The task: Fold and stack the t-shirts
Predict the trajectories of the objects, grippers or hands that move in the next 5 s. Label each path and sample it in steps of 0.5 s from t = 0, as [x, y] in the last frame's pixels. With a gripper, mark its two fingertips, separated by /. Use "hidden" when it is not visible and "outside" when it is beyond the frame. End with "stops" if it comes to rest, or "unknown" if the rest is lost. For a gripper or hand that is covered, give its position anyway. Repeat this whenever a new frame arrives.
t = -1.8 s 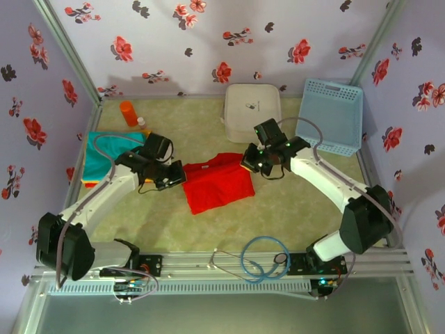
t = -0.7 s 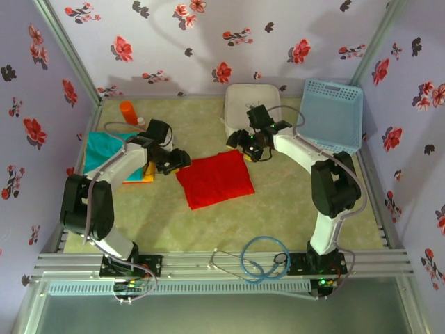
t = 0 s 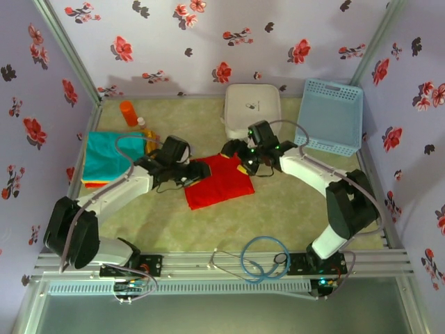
red t-shirt: [216, 180] [216, 181] [215, 184] [212, 188] stops
robot's left gripper: [185, 173]/[196, 170] [195, 191]/[204, 189] [195, 193]/[201, 192] [179, 205]/[187, 205] [167, 181]/[179, 180] [172, 177]/[183, 175] [168, 180]/[177, 178] [139, 184]/[161, 182] [147, 192]/[166, 191] [157, 195]/[173, 194] [162, 194]/[175, 192]
robot's right gripper: [224, 153]/[238, 165] [223, 172]/[235, 184] [228, 173]/[241, 184] [241, 176]/[256, 186] [222, 152]/[238, 163] [210, 151]/[223, 163] [211, 155]/[223, 166] [212, 149]/[231, 157] [235, 178]/[256, 185] [239, 179]/[259, 187] [241, 180]/[261, 189]

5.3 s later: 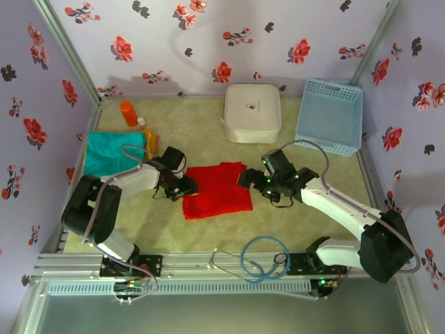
red t-shirt: [217, 190] [214, 190] [183, 171] [157, 159] [148, 147] [138, 141] [133, 143] [125, 145] [120, 148] [118, 152] [118, 153]
robot's left gripper: [172, 192]/[182, 191] [174, 192]/[175, 192] [149, 162]/[149, 162] [128, 145]/[128, 145] [117, 134]/[117, 134] [104, 129]/[104, 129] [98, 135]/[98, 135] [81, 142]/[81, 142] [72, 148]/[73, 149] [49, 151]/[72, 152] [50, 152]/[78, 149]

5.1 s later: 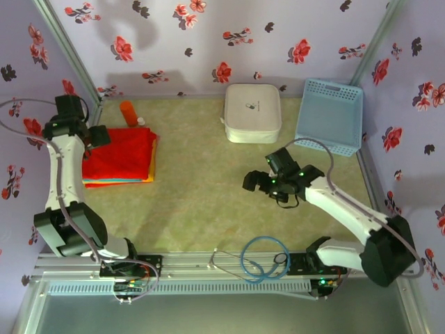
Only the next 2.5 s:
robot's left gripper: [57, 152]/[84, 149] [88, 163]/[112, 158] [93, 167]/[116, 161] [97, 170]/[119, 163] [98, 163]/[122, 156] [99, 163]/[123, 156]
robot's right gripper: [247, 185]/[269, 192] [292, 173]/[320, 176] [305, 174]/[331, 178] [304, 160]/[329, 165] [302, 151]/[326, 156] [307, 155]/[330, 162]

